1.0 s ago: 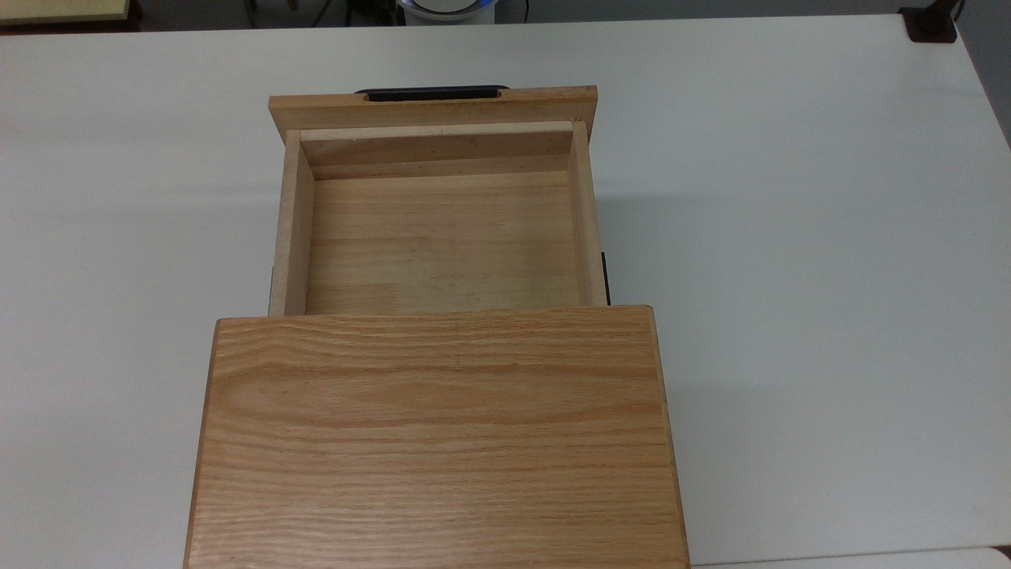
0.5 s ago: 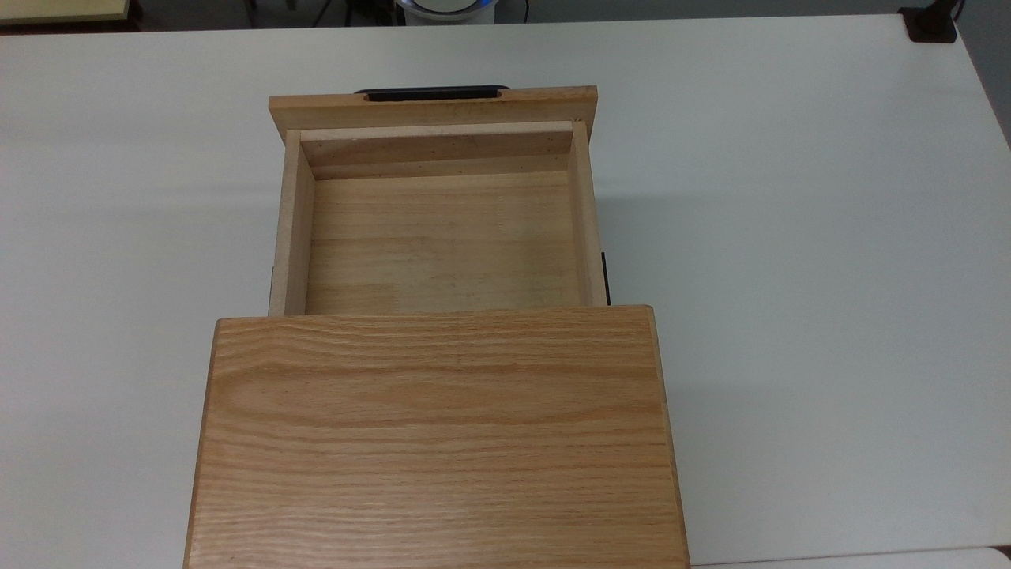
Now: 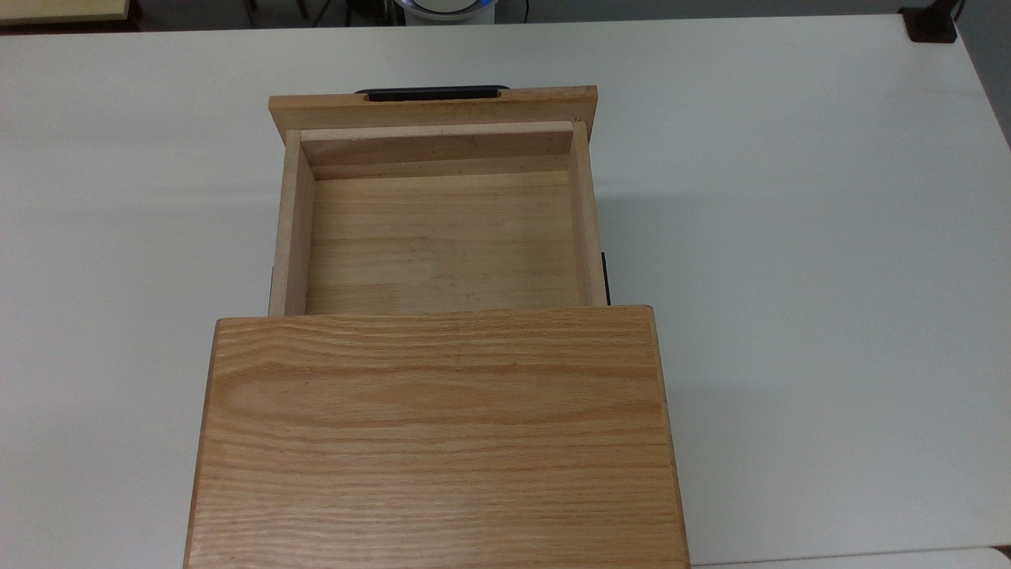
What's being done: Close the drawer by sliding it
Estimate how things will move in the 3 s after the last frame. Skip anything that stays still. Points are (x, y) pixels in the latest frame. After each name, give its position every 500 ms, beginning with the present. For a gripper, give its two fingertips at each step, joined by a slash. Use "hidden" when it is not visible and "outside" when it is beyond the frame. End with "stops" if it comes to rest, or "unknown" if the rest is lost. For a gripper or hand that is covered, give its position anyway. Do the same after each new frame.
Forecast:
wooden drawer with black handle: (438, 220) (438, 220) (439, 226) (437, 314) (436, 411) (436, 447) (436, 447)
gripper: (313, 15)/(384, 14) (393, 42)/(407, 40) (447, 104)/(454, 103) (464, 172)/(469, 171) (460, 275)/(465, 275) (449, 316)/(454, 316) (387, 211)/(411, 213)

